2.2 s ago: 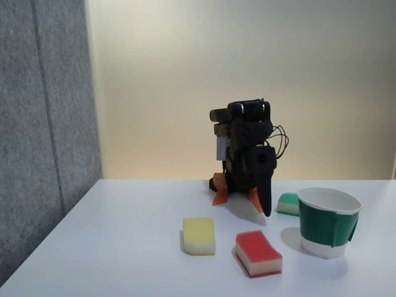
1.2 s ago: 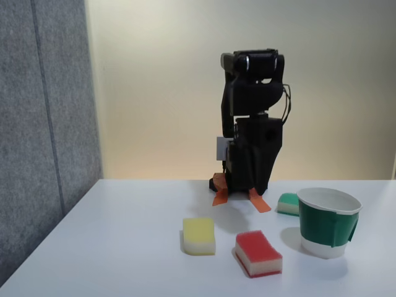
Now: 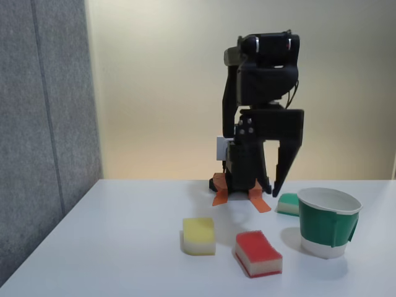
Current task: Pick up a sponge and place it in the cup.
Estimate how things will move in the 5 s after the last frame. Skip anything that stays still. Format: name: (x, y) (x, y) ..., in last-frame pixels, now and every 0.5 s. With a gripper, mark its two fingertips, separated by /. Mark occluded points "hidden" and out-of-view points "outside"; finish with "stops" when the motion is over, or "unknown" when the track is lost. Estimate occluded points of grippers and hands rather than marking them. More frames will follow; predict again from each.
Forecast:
black robot gripper: (269, 194)/(274, 197) (244, 198)/(279, 202) (247, 205)/(299, 209) (239, 204)/(288, 208) (234, 215)/(285, 222) (227, 222)/(278, 228) (228, 219)/(277, 227) (228, 223)/(275, 231) (226, 229)/(274, 237) (224, 235)/(272, 243) (250, 244)/(269, 247)

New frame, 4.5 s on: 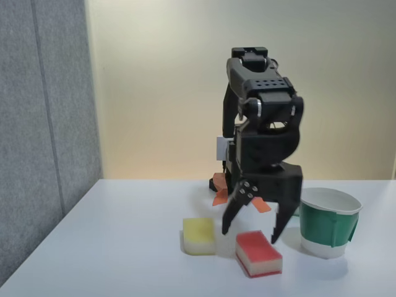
red and white sponge: (259, 254) (263, 256) (282, 237) (289, 194) (319, 178) (335, 174) (330, 192) (326, 206) (323, 210) stops
black robot gripper: (224, 235)/(272, 243) (250, 244)/(269, 247) (270, 225)/(283, 228) (277, 182)/(293, 183) (308, 168)/(323, 168) (322, 163)/(339, 164) (307, 169)/(338, 170) (320, 167)/(339, 169) (301, 174)/(306, 175) (271, 194)/(273, 196) (259, 211)/(260, 213)

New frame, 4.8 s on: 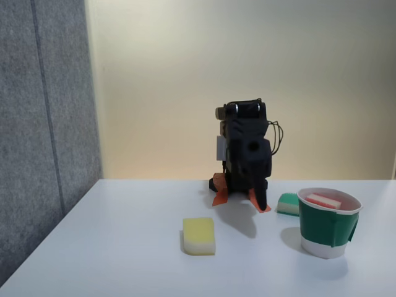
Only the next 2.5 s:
black robot gripper: (262, 209)/(263, 210) (256, 213)/(257, 216) stops

